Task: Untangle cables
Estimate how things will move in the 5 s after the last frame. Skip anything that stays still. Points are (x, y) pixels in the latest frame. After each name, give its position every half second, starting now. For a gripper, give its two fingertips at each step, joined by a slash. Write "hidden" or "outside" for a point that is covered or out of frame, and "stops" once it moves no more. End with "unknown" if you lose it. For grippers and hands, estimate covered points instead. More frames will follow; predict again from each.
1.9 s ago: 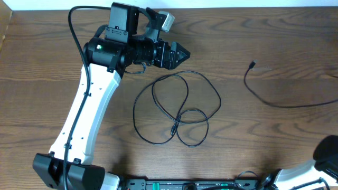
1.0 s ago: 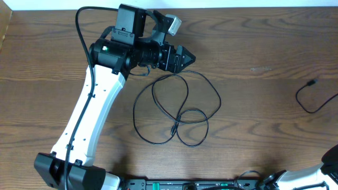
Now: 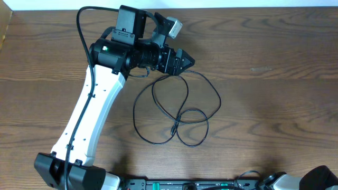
black USB cable: hidden hidden (327, 47) (294, 66) (299, 87) (304, 92) (308, 97) (312, 102) (307, 125) (306, 130) (306, 131)
robot's left gripper: (177, 54)/(194, 62) (177, 56)/(193, 64) (183, 59)/(200, 69) (185, 60)/(202, 70) (181, 68)/(198, 78) (180, 67)/(197, 78) (179, 69)/(196, 79) (178, 68)/(195, 80) (178, 68)/(195, 80) (178, 66)/(195, 78) (179, 64)/(196, 77)
robot's right gripper: outside outside outside outside outside outside outside outside outside outside (324, 56)/outside

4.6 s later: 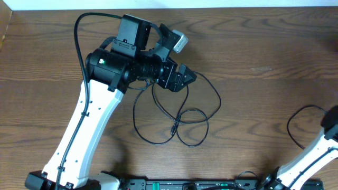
robot's right gripper: (337, 52)/outside (325, 55)/outside (313, 82)/(331, 100) (291, 112)/(304, 130) (293, 119)/(305, 136) (294, 117)/(303, 129) (289, 111)/(299, 122) (288, 108)/(300, 121) (287, 107)/(300, 119) (285, 108)/(298, 119) (290, 112)/(290, 112)

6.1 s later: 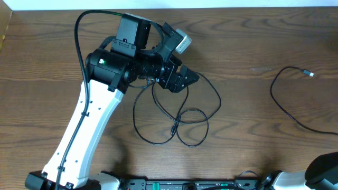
black USB cable: (295, 106) (295, 106) (295, 106) (295, 106) (295, 106) (295, 106) (297, 107) (305, 100) hidden hidden hidden
robot's right gripper: outside (329, 68)/outside (282, 97)/(292, 104) (279, 101)/(291, 108) (274, 106)/(286, 112) (272, 109)/(285, 114) (278, 111)/(278, 111) (280, 92)/(280, 92) (336, 51)/(336, 51) outside outside

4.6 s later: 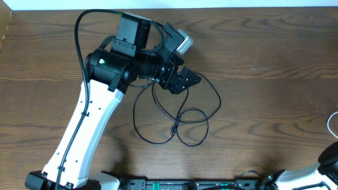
black USB cable: hidden hidden (334, 120) (323, 104) stops
robot's left gripper: (185, 62)/(200, 80) (185, 63)/(200, 81) (184, 64)/(199, 81) (184, 64)/(199, 81) (154, 54)/(177, 69) (132, 65)/(158, 74) (122, 77)/(148, 83) (103, 87)/(127, 84) (118, 87)/(138, 89) (110, 87)/(128, 87) (109, 87)/(125, 87)
robot's right gripper: outside outside outside outside outside (271, 56)/(299, 61) (192, 92)/(214, 81) (178, 105)/(198, 93) (170, 118)/(187, 104) (168, 120)/(186, 106) (171, 118)/(182, 110)

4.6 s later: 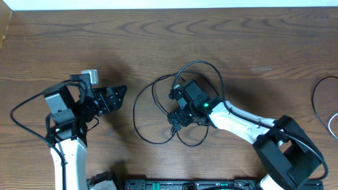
black USB cable: (178, 109) (179, 110) (183, 109) (186, 105) (188, 105) stops
robot's right gripper: (169, 121)/(186, 107) (174, 116)/(179, 113) (177, 106)/(177, 106) (187, 77)/(187, 77) (187, 83)/(189, 83) (181, 99)/(183, 98) (182, 99)/(193, 97) (184, 95)/(196, 92) (184, 97)/(198, 96) (180, 102)/(194, 101) (182, 105)/(195, 105)

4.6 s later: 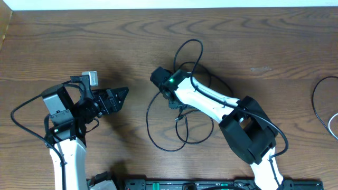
robot's right gripper: (181, 102)/(194, 102) (182, 105)/(195, 106) (187, 106)/(187, 106) (184, 97)/(184, 97) (188, 89)/(196, 90) (187, 94)/(200, 96) (187, 101)/(201, 104) (184, 106)/(194, 108) (180, 106)/(180, 106) (174, 97)/(174, 97) (194, 55)/(194, 55)

